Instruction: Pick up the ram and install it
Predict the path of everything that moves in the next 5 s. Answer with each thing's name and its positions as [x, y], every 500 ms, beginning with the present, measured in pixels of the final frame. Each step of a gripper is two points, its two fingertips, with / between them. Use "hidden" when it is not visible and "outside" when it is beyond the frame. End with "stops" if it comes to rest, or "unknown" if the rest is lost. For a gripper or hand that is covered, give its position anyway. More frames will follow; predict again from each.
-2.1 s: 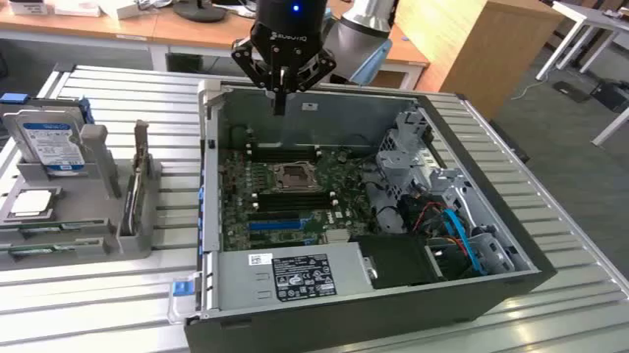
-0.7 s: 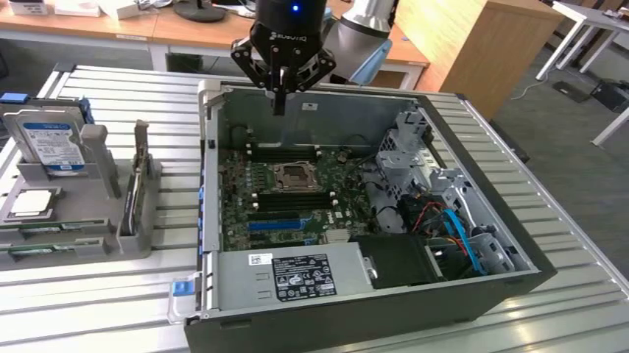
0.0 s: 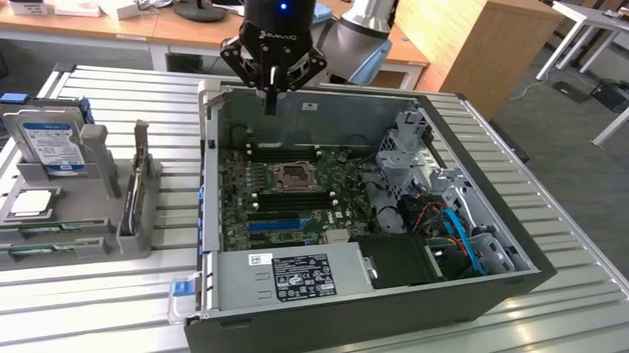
black Robotiq gripper: [268, 114]/[273, 114] [259, 114]/[264, 114] [250, 114]/[255, 114] [241, 114]/[246, 114] [231, 113]/[236, 113] [221, 113]/[226, 113] [210, 112]/[214, 112] [198, 112]/[203, 112] [185, 111]/[190, 111] [171, 111]/[176, 111] [157, 110]/[162, 110]

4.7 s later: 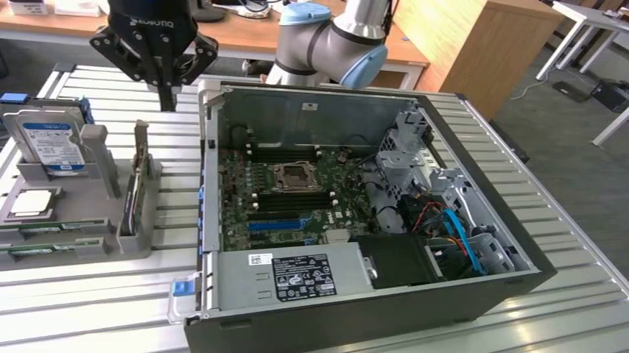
black Robotiq gripper: [166, 111]/[171, 111] [151, 110]/[156, 110] [137, 110]/[142, 110] [120, 109]/[125, 109] [104, 108]/[109, 108] [86, 107]/[91, 107] [69, 107]/[74, 107] [51, 106]/[56, 106] [37, 105]/[42, 105] [28, 105]/[33, 105] [28, 105]/[33, 105]

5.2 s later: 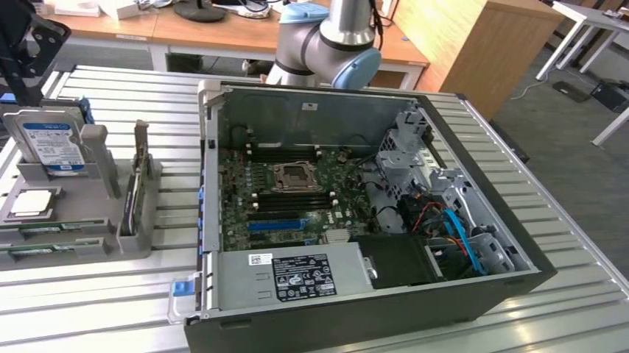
black Robotiq gripper: [28, 105]/[33, 105] [23, 108]/[28, 108] [17, 110]/[22, 110] stops

